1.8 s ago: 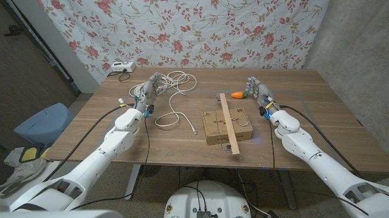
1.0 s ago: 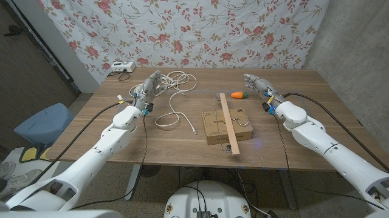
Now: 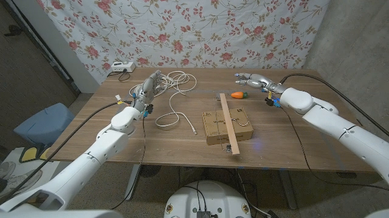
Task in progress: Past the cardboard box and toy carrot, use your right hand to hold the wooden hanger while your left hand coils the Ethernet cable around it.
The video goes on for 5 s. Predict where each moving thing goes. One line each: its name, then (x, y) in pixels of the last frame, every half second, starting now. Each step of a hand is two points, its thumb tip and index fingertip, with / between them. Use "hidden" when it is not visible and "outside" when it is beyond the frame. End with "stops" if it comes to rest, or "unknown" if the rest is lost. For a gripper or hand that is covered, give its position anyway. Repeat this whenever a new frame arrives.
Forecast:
right robot hand: (236, 82)/(235, 74) (233, 88)/(231, 77) (233, 91)/(227, 80) (233, 95)/(224, 83) (234, 98)/(221, 87) (234, 101)/(218, 91) (233, 105)/(217, 95) (232, 107)/(216, 98) (232, 108)/(217, 101) (231, 104)/(218, 99) (235, 105)/(224, 100)

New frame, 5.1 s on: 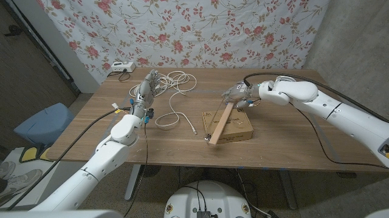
wooden clip hanger: (222, 119) (217, 115) (213, 107) (212, 90) (218, 84) (220, 83) (223, 81) (226, 75) (228, 73) stops
left robot hand: (159, 85)/(156, 71) (160, 85)/(157, 70) (162, 85)/(158, 70) (163, 84)/(159, 69) (163, 84)/(159, 68) (161, 86)/(159, 71) (160, 88)/(159, 74) (160, 88)/(165, 77) (158, 92)/(161, 83) (155, 97)/(154, 90) (161, 99)/(158, 91)
right robot hand: (236, 106)/(226, 101) (236, 106)/(229, 101) (235, 108)/(234, 100) (233, 105)/(236, 95) (235, 94)/(241, 85) (237, 93)/(244, 83) (239, 91)/(247, 82) (243, 88)/(251, 81) (244, 87)/(254, 80) stops

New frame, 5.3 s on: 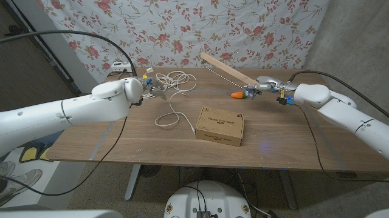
left robot hand: (165, 99)/(163, 90) (171, 101)/(174, 91) (173, 104)/(176, 95) (174, 107)/(178, 99) (177, 109)/(182, 101) (180, 111)/(186, 101) (181, 110)/(187, 102) (182, 110)/(188, 104) (183, 115)/(189, 109) (184, 119)/(190, 114) (186, 121)/(192, 114)

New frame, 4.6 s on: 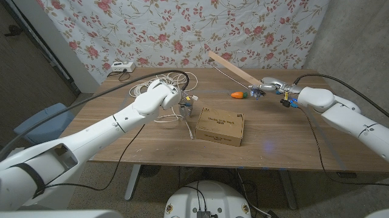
left robot hand: (185, 119)/(190, 114) (187, 121)/(192, 114) (188, 116)/(194, 108) (185, 117)/(192, 109) (183, 118)/(190, 111) (182, 120)/(189, 113) (181, 121)/(189, 115) (181, 120)/(188, 115) (182, 118)/(187, 114) (184, 112)/(188, 110) (188, 91)/(192, 88)

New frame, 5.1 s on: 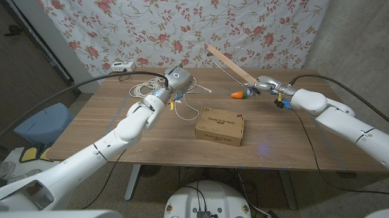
wooden clip hanger: (234, 67) (232, 65) (233, 63) (236, 59) (242, 53) (241, 48) (227, 55) (221, 63) (220, 68) stops
white Ethernet cable: (169, 88) (170, 83) (169, 81) (168, 79) (166, 78) (165, 77) (165, 77) (169, 77) (172, 78) stops
left robot hand: (189, 86)/(193, 83) (191, 65)/(194, 61) (192, 51)/(195, 46) (187, 41)/(189, 36) (174, 36)/(174, 31) (165, 34)/(162, 27) (164, 33)/(162, 27) (180, 29)/(177, 24) (198, 25)/(194, 20) (209, 21)/(206, 15) (213, 17)/(210, 11)
right robot hand: (247, 85)/(257, 79) (245, 84)/(256, 78) (246, 81)/(256, 76) (248, 79)/(259, 74) (252, 75)/(264, 71) (253, 74)/(265, 70) (243, 79)/(255, 74) (239, 84)/(250, 78) stops

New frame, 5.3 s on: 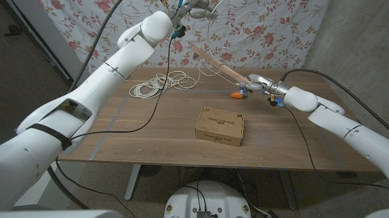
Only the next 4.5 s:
wooden clip hanger: (221, 68) (233, 58) (243, 49) (248, 39) (250, 30) (232, 36) (215, 45) (209, 53) (207, 61) (207, 68)
white Ethernet cable: (173, 76) (174, 75) (176, 74) (178, 73) (181, 71) (179, 73) (175, 74) stops
left robot hand: (216, 15)/(213, 9) (204, 23)/(200, 18) (193, 39)/(189, 34) (186, 49)/(182, 44) (180, 57)/(176, 53) (185, 52)/(181, 48) (190, 46)/(185, 42) (195, 35)/(190, 30) (201, 22)/(196, 17) (207, 12)/(203, 6)
right robot hand: (238, 85)/(248, 78) (246, 77)/(257, 73) (253, 70)/(265, 68) (255, 64)/(268, 63) (256, 58)/(269, 58) (244, 64)/(257, 61) (234, 71)/(246, 65) (229, 78)/(240, 71) (227, 85)/(236, 77) (226, 90)/(235, 81)

